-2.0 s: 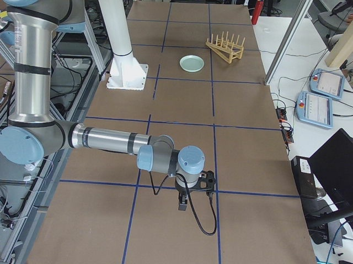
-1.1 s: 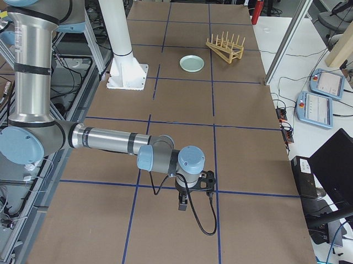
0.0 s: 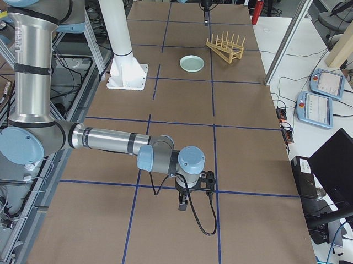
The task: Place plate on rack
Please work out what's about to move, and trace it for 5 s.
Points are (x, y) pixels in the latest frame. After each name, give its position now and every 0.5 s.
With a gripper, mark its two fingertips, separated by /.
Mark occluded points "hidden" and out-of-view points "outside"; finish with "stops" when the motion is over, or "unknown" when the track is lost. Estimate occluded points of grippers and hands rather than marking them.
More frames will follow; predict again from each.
pale green plate: (192, 63) (192, 63) (192, 63) (192, 63) (192, 63) (192, 63) (191, 62) (197, 42) (205, 20) (213, 14) (218, 16)
robot's left gripper: (206, 24)/(206, 29) (199, 43)/(199, 50) (193, 63)/(194, 71) (193, 68)/(193, 75) (192, 69)/(193, 76) (192, 72)/(192, 75) (192, 69)/(192, 70) (197, 43)/(197, 43) (211, 16)/(211, 16) (217, 9)/(217, 9) (222, 10)/(222, 10)

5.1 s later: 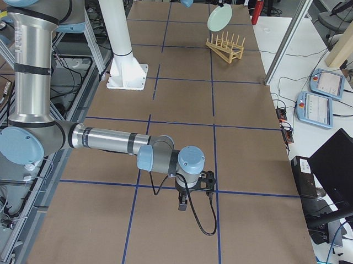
pale green plate: (220, 18) (229, 19) (238, 21) (240, 23) (240, 25) (240, 28) (239, 31) (237, 34) (236, 38) stops
robot's left gripper: (225, 10)/(225, 10) (235, 10)/(235, 10) (241, 13)/(241, 13) (242, 16)/(243, 16) (243, 19)/(243, 18) (242, 22)/(242, 22) (241, 25)/(241, 25) (239, 30)/(239, 29) (238, 32)/(239, 30) (235, 33)/(239, 26) (232, 29)/(235, 23)

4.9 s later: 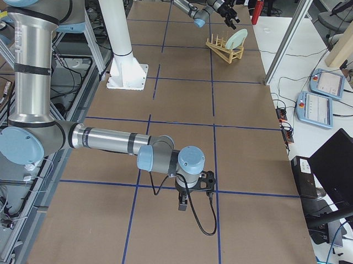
robot's left gripper: (234, 30)/(237, 24) (227, 23)/(228, 20) (219, 12)/(219, 13) (214, 6)/(212, 11) outside/(211, 3) outside/(204, 2) outside/(201, 1) outside stops

